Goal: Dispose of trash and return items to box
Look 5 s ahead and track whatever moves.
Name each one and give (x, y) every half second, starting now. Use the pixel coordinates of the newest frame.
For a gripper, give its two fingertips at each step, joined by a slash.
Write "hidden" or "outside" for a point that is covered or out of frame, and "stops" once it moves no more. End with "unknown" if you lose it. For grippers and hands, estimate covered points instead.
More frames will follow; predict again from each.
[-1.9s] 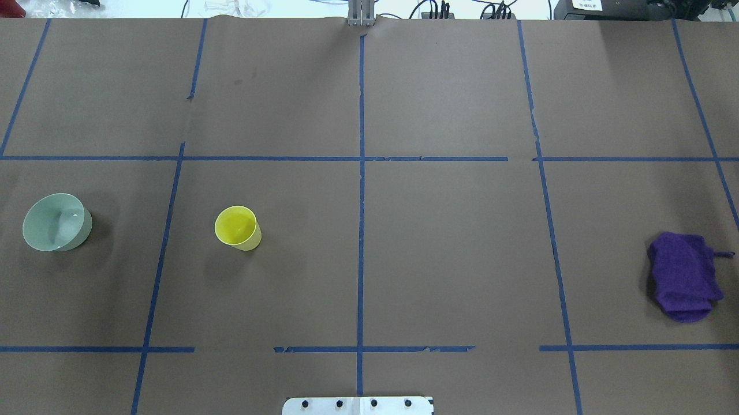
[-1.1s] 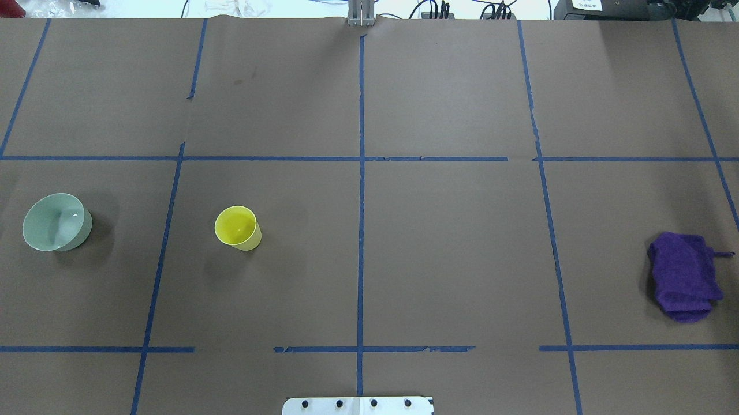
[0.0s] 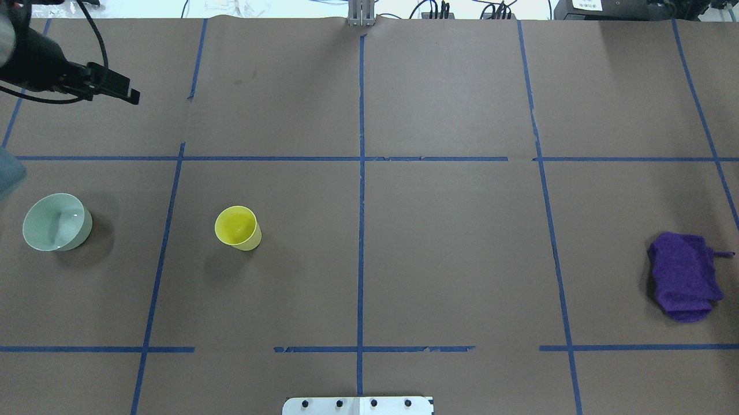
yellow cup: (238, 227) (238, 227) (238, 227) (238, 227) (238, 227) (238, 226) (205, 203) (95, 147) (21, 108) hidden hidden
robot's left gripper: (94, 95)/(136, 99) (174, 167)/(217, 165) (190, 205)/(232, 205) (196, 222)/(236, 223) (202, 225)/(233, 226) (220, 226)/(223, 226) (202, 203)/(203, 203) (105, 132)/(107, 132) outside outside outside

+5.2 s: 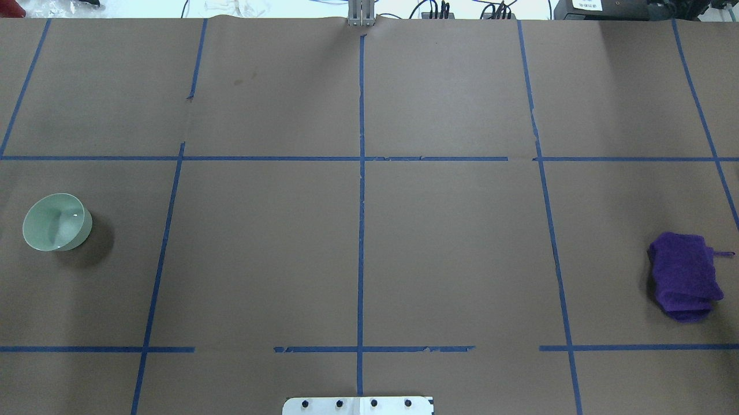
robot's right gripper: outside (734, 169)/outside (732, 171)/outside (731, 171)/outside (729, 173)/outside (714, 181)/outside (685, 196)/(732, 201) (666, 237)/(711, 242) (655, 269)/(702, 272) (670, 280)/(705, 282) (679, 276)/(684, 277)

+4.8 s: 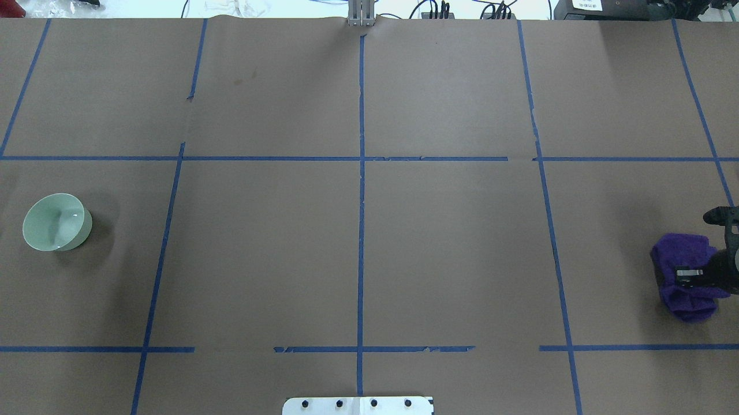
pale green bowl: (57, 222) (57, 222) (57, 222) (57, 222) (57, 227) (42, 247) (20, 236) hidden hidden hidden hidden
purple cloth: (687, 276) (674, 251) (680, 233) (708, 207) (725, 198) (737, 196) hidden hidden hidden hidden hidden
robot's left gripper: outside outside outside/(32, 202) (13, 217)/(46, 222) (42, 227)/(47, 228) (29, 246)/(30, 246) outside/(1, 240) outside outside outside outside
robot's right gripper: (677, 281)/(691, 282) (682, 259)/(687, 259) (694, 238)/(698, 238) (730, 206)/(735, 207) outside outside outside outside outside outside outside

